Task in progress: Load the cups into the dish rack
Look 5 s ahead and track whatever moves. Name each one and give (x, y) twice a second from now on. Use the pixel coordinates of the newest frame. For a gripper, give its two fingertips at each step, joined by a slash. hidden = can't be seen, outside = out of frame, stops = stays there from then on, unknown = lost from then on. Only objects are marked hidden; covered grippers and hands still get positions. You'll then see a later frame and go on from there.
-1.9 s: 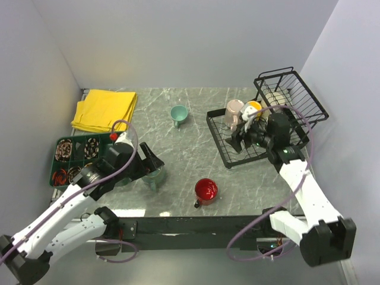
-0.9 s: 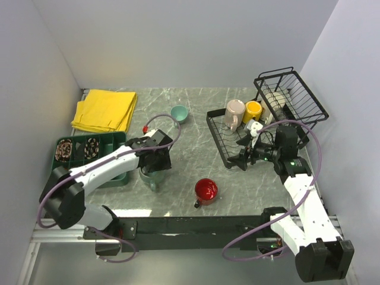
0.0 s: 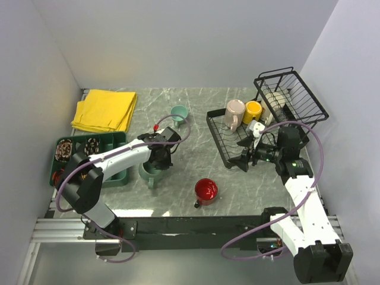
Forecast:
large speckled teal mug: (151, 172) (173, 138) (190, 110) (197, 99) (199, 96) (206, 101) (218, 108) (232, 123) (234, 140) (235, 137) (240, 137)
robot's left gripper: (164, 168)/(165, 168) (177, 133)/(177, 133) (192, 101)/(192, 101) (194, 92)/(194, 92) (195, 90)/(195, 90) (196, 104)/(193, 98) (173, 125)/(176, 121) (159, 147)/(165, 143) (158, 153)/(163, 147) (156, 154)/(161, 148) (155, 155)/(160, 150)
robot's right gripper: (228, 159)/(236, 144) (222, 161)/(225, 146) (202, 138)/(204, 129) (196, 116)/(195, 119) (195, 116)/(195, 117) (205, 123)/(205, 124) (216, 127)/(217, 127) (231, 138)/(234, 138) (240, 146)/(244, 145) (242, 144)/(245, 143) (247, 151)/(252, 148)

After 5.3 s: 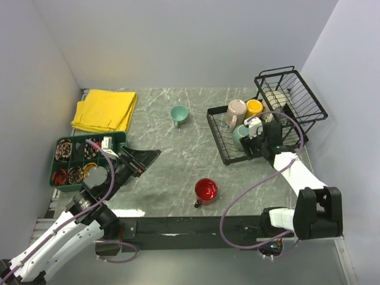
large speckled teal mug: (243, 137) (243, 137) (246, 138) hidden hidden hidden hidden (274, 132) stops
robot's left gripper: (154, 156)/(160, 150) (154, 157)/(160, 152) (150, 161)/(156, 155) (149, 163)/(157, 157) (150, 164)/(158, 158) (161, 171)/(172, 164) (171, 180)/(184, 175) (180, 184)/(195, 182) (187, 184)/(205, 185) (188, 187)/(206, 189) (191, 187)/(206, 191)
robot's right gripper: (246, 152)/(258, 145) (231, 139)/(237, 132) (232, 141)/(235, 140) (245, 143)/(247, 142) (257, 142)/(259, 141) (262, 140)/(265, 139) (261, 141)/(264, 140) (248, 137)/(253, 134) (235, 151)/(239, 146) stops

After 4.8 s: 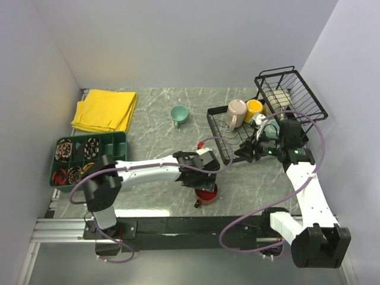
red mug: (206, 192) (207, 192) (204, 189) (199, 166) (198, 133) (200, 109) (202, 103) (206, 103) (219, 110) (232, 119) (242, 127)
robot's left gripper: (193, 186)/(210, 190) (193, 187)/(204, 190) (197, 187)/(197, 187) (192, 174)/(193, 174) (192, 133)/(193, 133) (197, 112)/(197, 112) (201, 107)/(201, 106) (205, 110)/(205, 104) (187, 129)/(190, 122) (152, 148)/(157, 141) (150, 158)/(156, 150)
robot's right gripper: (234, 152)/(239, 146) (235, 152)/(240, 146) (236, 153)/(240, 146) (236, 154)/(241, 148) (219, 160)/(218, 148) (205, 141)/(206, 137) (201, 120)/(200, 121) (203, 121)/(202, 122) (216, 122)/(216, 122) (234, 134)/(235, 134) (246, 139)/(248, 139)

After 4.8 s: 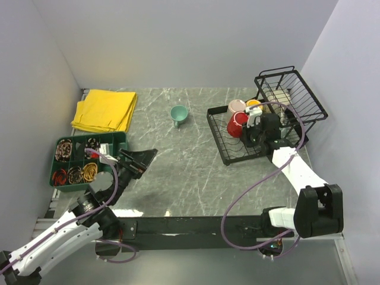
red mug: (238, 125) (246, 129) (248, 129) (248, 128) (248, 128) (249, 127) stops
robot's left gripper: (150, 157)/(156, 149) (150, 158)/(157, 150) (151, 160)/(157, 152) (151, 161)/(158, 152) (153, 162)/(160, 154) (154, 163)/(163, 155) (159, 159)/(170, 150) (162, 145)/(176, 137) (162, 137)/(177, 129) (161, 129)/(176, 122) (163, 126)/(177, 118)
robot's right gripper: (241, 138)/(243, 137) (250, 142)/(252, 141) (252, 141)/(254, 140) (250, 139)/(263, 134) (241, 130)/(244, 129) (240, 133)/(241, 132) (242, 132)/(244, 131) (234, 133)/(239, 128) (234, 145)/(244, 133) stops

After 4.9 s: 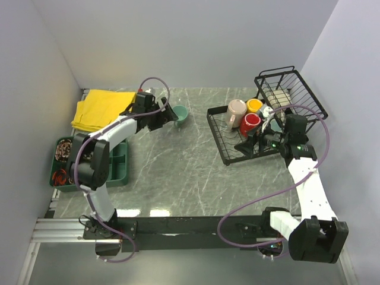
small mint green cup: (179, 115) (179, 115) (179, 114) (179, 114) (183, 114) (193, 114) (203, 112) (209, 114) (211, 114) (216, 117) (222, 119)
robot's left gripper: (163, 126)/(177, 118) (168, 120)/(178, 115) (172, 117)/(175, 116) (174, 120)/(174, 120) (179, 106)/(179, 106) (190, 113)/(190, 113) (204, 113)/(204, 113) (209, 116)/(209, 116) (211, 117)/(211, 117) (218, 123)/(216, 118) (185, 125)/(190, 121)
robot's right gripper: (235, 146)/(245, 134) (235, 146)/(245, 134) (235, 146)/(246, 133) (235, 148)/(245, 136) (214, 145)/(219, 130) (201, 133)/(202, 130) (203, 135)/(202, 133) (205, 132)/(204, 131) (207, 132)/(206, 131) (209, 135)/(209, 135) (220, 131)/(221, 131)

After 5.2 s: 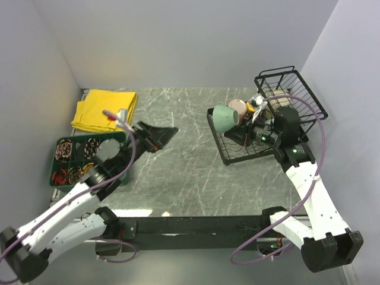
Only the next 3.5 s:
small mint green cup: (225, 119) (232, 126) (233, 135) (234, 141) stops
robot's left gripper: (168, 131)/(177, 128) (148, 154)/(160, 150) (147, 160)/(158, 156) (146, 161)/(157, 157) (145, 162)/(156, 157) (130, 150)/(145, 145) (112, 137)/(132, 132) (104, 138)/(125, 133)
robot's right gripper: (225, 133)/(226, 132) (237, 138)/(238, 137) (240, 145)/(241, 145) (240, 151)/(241, 150) (236, 151)/(247, 144) (257, 129)/(280, 121) (297, 119)/(326, 125) (313, 125)/(343, 136)

